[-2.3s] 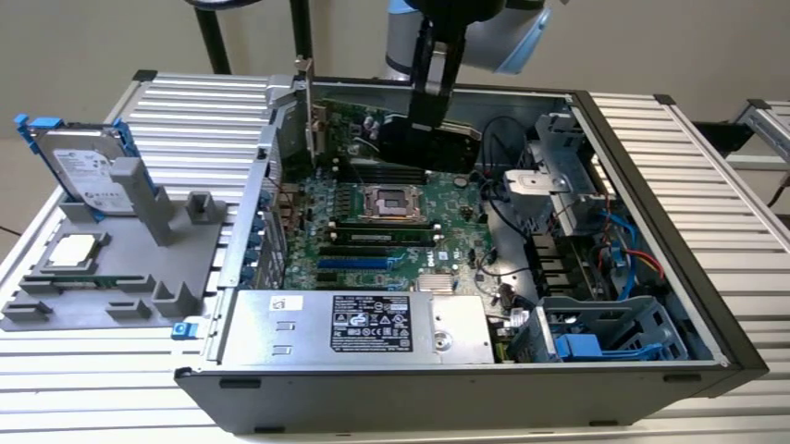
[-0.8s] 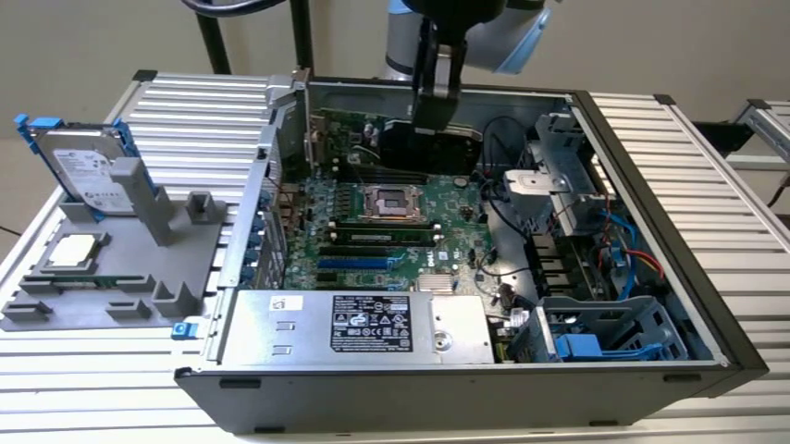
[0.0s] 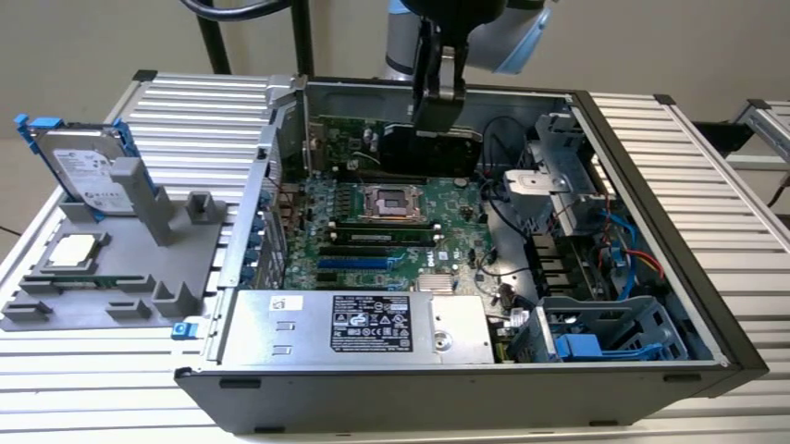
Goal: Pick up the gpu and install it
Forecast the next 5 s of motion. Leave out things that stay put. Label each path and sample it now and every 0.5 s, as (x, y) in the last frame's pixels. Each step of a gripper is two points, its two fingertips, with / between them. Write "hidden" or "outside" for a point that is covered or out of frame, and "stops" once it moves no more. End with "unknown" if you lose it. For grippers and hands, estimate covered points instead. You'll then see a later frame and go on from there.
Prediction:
green graphics card with black cooler: (395, 147) (395, 150) (395, 157) (395, 160) (395, 163) (394, 165) (394, 165) (394, 166) (394, 168) stops
gripper: (421, 145)/(421, 145) (422, 150)/(422, 150) (422, 157)/(422, 157) (422, 159)/(422, 159) (421, 161)/(421, 161) (421, 163)/(421, 163) (421, 164)/(421, 164) (421, 165)/(421, 165) (420, 168)/(420, 168) stops

